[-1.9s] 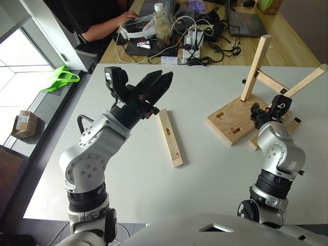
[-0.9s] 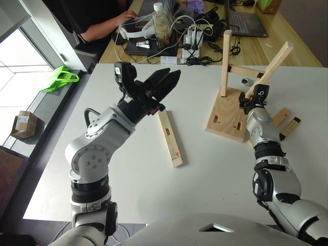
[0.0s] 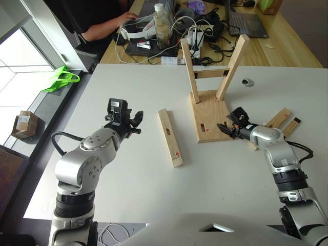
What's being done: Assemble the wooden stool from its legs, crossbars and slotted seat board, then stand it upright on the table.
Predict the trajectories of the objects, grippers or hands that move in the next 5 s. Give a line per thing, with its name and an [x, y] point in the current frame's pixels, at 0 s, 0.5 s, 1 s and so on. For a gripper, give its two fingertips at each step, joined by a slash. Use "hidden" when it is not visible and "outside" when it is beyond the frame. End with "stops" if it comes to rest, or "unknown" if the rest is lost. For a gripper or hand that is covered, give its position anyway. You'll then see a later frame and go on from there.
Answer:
short wooden crossbar with black ends: [289, 129] [289, 129] [289, 128] [276, 95] [263, 62] [219, 76] [190, 86] [181, 91] [172, 95] [160, 115] [154, 123]
left gripper: [130, 109]/[142, 111] [129, 115]/[141, 117] [130, 115]/[142, 118] [140, 97]/[152, 98] [151, 78]/[161, 78] [179, 79]/[187, 80] [192, 80]/[197, 81] [181, 82]/[186, 83] [169, 83]/[174, 84] [146, 103]/[154, 103] [134, 109]/[145, 112]
right gripper: [217, 124]/[224, 122] [275, 94]/[292, 94] [279, 129]/[290, 127] [269, 100]/[279, 100] [259, 72]/[268, 72] [221, 92]/[231, 89] [200, 105]/[210, 100] [204, 107]/[211, 101] [209, 109]/[212, 103] [222, 108]/[224, 102] [226, 106]/[230, 102]

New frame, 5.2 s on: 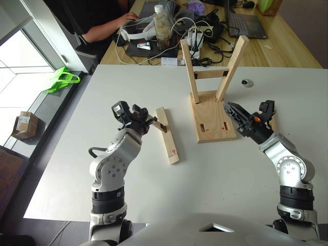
wooden leg marked 4: [167, 135] [161, 129] [162, 129] [161, 129] [151, 128] [139, 120] [127, 99] [153, 127] [159, 128] stops
short wooden crossbar with black ends: [153, 121] [149, 109] [147, 119] [148, 115] [141, 112] [129, 105] [116, 84] [152, 113] [159, 112] stops
left gripper: [135, 105]/[146, 109] [130, 94]/[142, 97] [127, 104]/[138, 107] [131, 101]/[141, 104] [133, 98]/[141, 102] [124, 91]/[132, 93] [104, 71]/[115, 73] [147, 99]/[155, 105] [154, 81]/[163, 87] [152, 60]/[164, 66] [155, 62]/[168, 66]
right gripper: [224, 106]/[228, 102] [224, 103]/[229, 99] [224, 102]/[228, 99] [223, 103]/[228, 99] [221, 104]/[226, 101] [219, 104]/[224, 101] [219, 103]/[224, 100] [218, 102]/[224, 99] [218, 101]/[223, 98] stops

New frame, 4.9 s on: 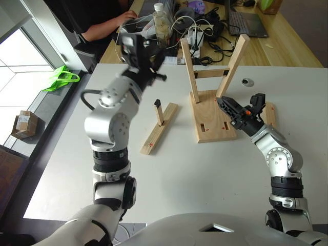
wooden leg marked 4: [159, 129] [159, 129] [159, 128] [155, 126] [150, 123] [150, 123] [163, 93] [179, 55] [198, 32] [197, 31] [225, 35]
short wooden crossbar with black ends: [159, 113] [159, 113] [155, 113] [147, 114] [137, 116] [135, 117] [147, 79] [163, 32] [184, 8] [199, 9] [232, 20]
left gripper: [150, 44]/[164, 49] [137, 79]/[149, 81] [141, 82]/[153, 85] [143, 88]/[154, 90] [124, 92]/[134, 92] [136, 123]/[147, 126] [142, 99]/[153, 108] [145, 60]/[154, 74] [155, 40]/[162, 57] [151, 37]/[156, 54] [126, 45]/[138, 50]
right gripper: [217, 99]/[223, 96] [214, 100]/[220, 98] [215, 101]/[220, 99] [215, 102]/[221, 100] [215, 103]/[221, 101] [215, 104]/[221, 101] [221, 69]/[222, 72] [229, 26]/[222, 37] [225, 0]/[218, 23] [219, 0]/[218, 25] [250, 18]/[246, 32]

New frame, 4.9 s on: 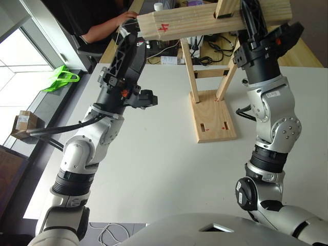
wooden stool seat with two legs attached: [214, 95] [214, 95] [215, 98] [215, 104] [204, 98] stops
wooden leg marked 4: [215, 19] [265, 100] [270, 104] [264, 109] [251, 106] [251, 105] stops
wooden leg marked 3: hidden [271, 129] [271, 129] [271, 129] [271, 129] [268, 130] [265, 130] [267, 115] [294, 34] [179, 13] [183, 80]
short wooden crossbar with black ends: [229, 0] [241, 98] [244, 109] [238, 120] [225, 111] [226, 112] [226, 114] stops
left gripper: [133, 33]/[145, 41] [99, 91]/[111, 86] [97, 101]/[109, 96] [91, 103]/[104, 97] [95, 94]/[109, 89] [102, 96]/[115, 92] [108, 97]/[121, 95] [109, 88]/[123, 86] [87, 31]/[107, 33] outside [179, 77]/[189, 98]
right gripper: [246, 0]/[240, 16] [264, 89]/[272, 93] [266, 93]/[274, 96] [256, 101]/[266, 102] [245, 95]/[254, 98] [247, 108]/[259, 111] [250, 121]/[263, 123] [258, 118]/[273, 118] [292, 49]/[306, 44] [205, 0]/[215, 6] [180, 75]/[194, 86]

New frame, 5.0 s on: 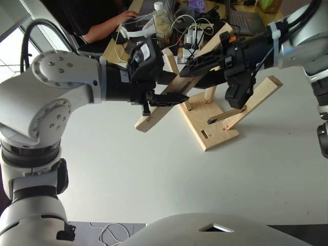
wooden leg marked 3: [183, 80] [183, 113] [181, 110] [163, 83] [160, 68] [162, 57] [175, 56] [179, 53] [183, 59] [182, 66] [175, 73]
left gripper: [179, 77]/[189, 98] [177, 118]/[189, 131] [177, 121]/[185, 130] [167, 102]/[178, 109] [165, 87]/[177, 91] [156, 73]/[171, 75] [165, 72]/[180, 77] [166, 71]/[182, 78] [141, 30]/[161, 45] [137, 23]/[158, 37] [151, 45]/[171, 53]
right gripper: [180, 75]/[194, 86] [181, 110]/[193, 115] [174, 114]/[181, 111] [194, 29]/[198, 1] [171, 24]/[181, 10] [164, 35]/[191, 31] [154, 51]/[190, 42] [162, 40]/[193, 40] [168, 43]/[196, 41] [167, 56]/[192, 47] [162, 72]/[182, 56]

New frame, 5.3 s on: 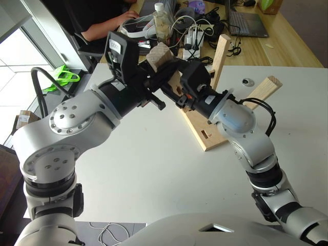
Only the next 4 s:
wooden leg marked 4: [252, 103] [250, 105] [248, 107] [243, 110] [235, 115] [234, 115] [232, 115] [230, 115] [228, 115]
wooden leg marked 3: [172, 77] [166, 89] [160, 100] [152, 111] [154, 118] [155, 120] [157, 117] [163, 113] [169, 109]
short wooden crossbar with black ends: hidden hidden hidden [214, 118] [206, 119] [204, 119] [202, 118] [200, 117] [199, 116]
left gripper: [160, 57]/[179, 62] [152, 71]/[168, 73] [144, 85]/[157, 84] [134, 97]/[144, 94] [131, 104]/[141, 101] [130, 107]/[140, 104] [134, 103]/[144, 101] [145, 97]/[156, 96] [156, 91]/[168, 92]
right gripper: [159, 82]/[177, 61] [185, 100]/[201, 85] [210, 117]/[226, 109] [228, 134]/[242, 130] [226, 136]/[242, 131] [232, 133]/[249, 129] [232, 131]/[250, 127] [231, 128]/[249, 123] [230, 124]/[248, 120]

